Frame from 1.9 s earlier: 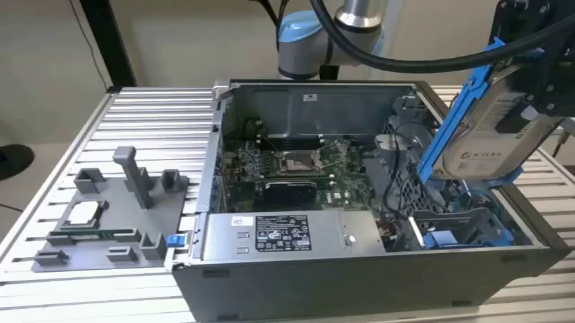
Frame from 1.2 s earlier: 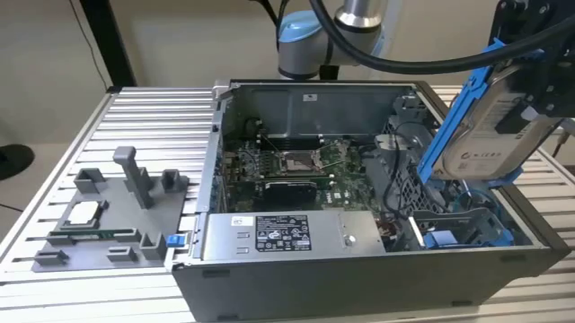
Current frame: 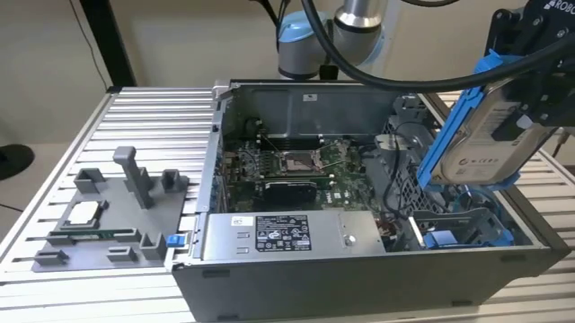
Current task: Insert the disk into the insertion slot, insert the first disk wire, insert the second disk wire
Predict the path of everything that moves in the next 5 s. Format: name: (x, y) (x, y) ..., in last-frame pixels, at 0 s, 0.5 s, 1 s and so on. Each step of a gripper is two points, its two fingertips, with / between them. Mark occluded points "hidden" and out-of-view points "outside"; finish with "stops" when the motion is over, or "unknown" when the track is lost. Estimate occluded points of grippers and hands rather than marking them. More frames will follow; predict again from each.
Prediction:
hard disk in blue caddy: (500, 130) (501, 133) (502, 137) (503, 141) (504, 144) (504, 146) (503, 148) (503, 149) (503, 150) (502, 152) (501, 156)
gripper: (495, 130)/(495, 130) (495, 133)/(495, 133) (498, 137)/(498, 137) (500, 140)/(500, 140) (501, 144)/(501, 144) (501, 147)/(501, 147) (501, 148)/(501, 148) (500, 148)/(500, 148) (500, 149)/(500, 149) (499, 152)/(499, 152) (498, 156)/(498, 156)

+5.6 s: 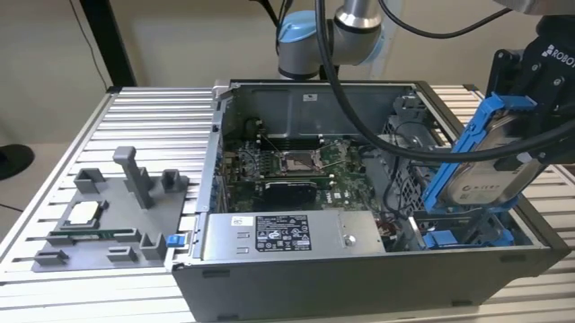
hard disk in blue caddy: (500, 161) (499, 165) (497, 168) (495, 172) (491, 177) (489, 180) (487, 183) (485, 185) (483, 188) (481, 191) (480, 194)
gripper: (497, 161)/(497, 161) (497, 164)/(497, 164) (496, 167)/(496, 167) (493, 171)/(493, 171) (490, 174)/(490, 174) (487, 178)/(487, 178) (486, 180)/(486, 180) (484, 183)/(484, 183) (482, 185)/(482, 185) (479, 188)/(479, 188) (477, 192)/(477, 192)

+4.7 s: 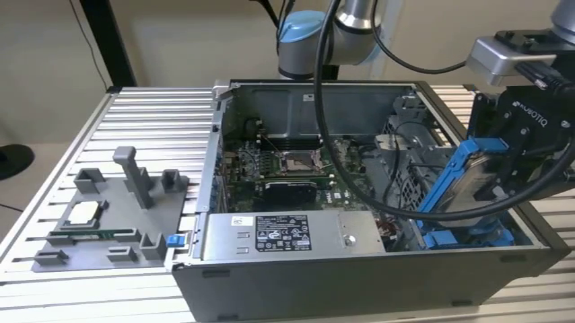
hard disk in blue caddy: (481, 192) (479, 195) (477, 198) (474, 203) (465, 215) (452, 233) (443, 246) stops
gripper: (478, 190)/(478, 190) (476, 193)/(476, 193) (474, 195)/(474, 195) (473, 198)/(473, 198) (472, 198)/(472, 198) (460, 165)/(500, 220) (464, 159)/(506, 213) (466, 154)/(509, 209) (458, 152)/(499, 206) (449, 148)/(488, 200) (448, 146)/(485, 196)

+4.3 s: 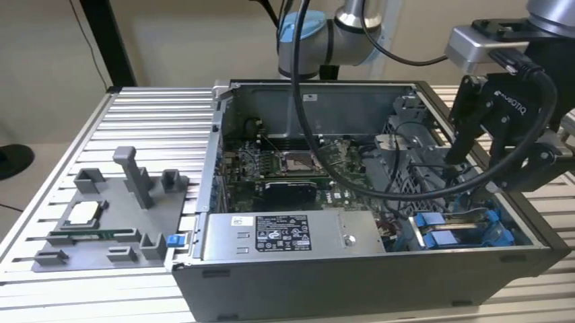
gripper: (452, 149)/(492, 202) (448, 146)/(485, 197) (448, 146)/(485, 196) (447, 144)/(484, 194) (445, 141)/(480, 191) (444, 141)/(479, 190) (443, 139)/(476, 190) (452, 168)/(455, 172) (453, 170)/(453, 170) (454, 171)/(454, 171) (458, 172)/(458, 172)

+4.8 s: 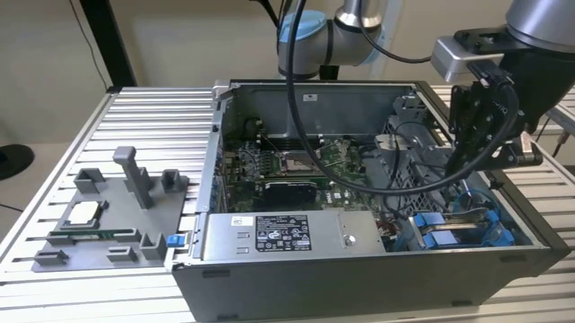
gripper: (457, 172)/(457, 172) (461, 174)/(461, 174) (465, 177)/(465, 177) (469, 179)/(469, 179) (474, 183)/(474, 183) (476, 186)/(476, 186) (477, 189)/(477, 189) (479, 192)/(479, 192) (479, 196)/(479, 196) stops

